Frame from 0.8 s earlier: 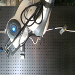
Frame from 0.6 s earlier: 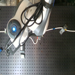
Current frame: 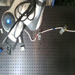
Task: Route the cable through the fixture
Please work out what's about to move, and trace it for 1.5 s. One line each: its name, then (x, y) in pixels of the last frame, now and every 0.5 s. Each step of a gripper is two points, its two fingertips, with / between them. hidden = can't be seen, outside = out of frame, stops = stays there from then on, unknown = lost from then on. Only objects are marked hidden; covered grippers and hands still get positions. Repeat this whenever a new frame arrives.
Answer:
white cable with colored bands: (36, 37) (36, 37) (36, 36) (36, 36)
robot's right gripper: (23, 29)/(24, 28) (23, 27)/(23, 27) (21, 26)/(21, 26) (19, 27)/(19, 26)

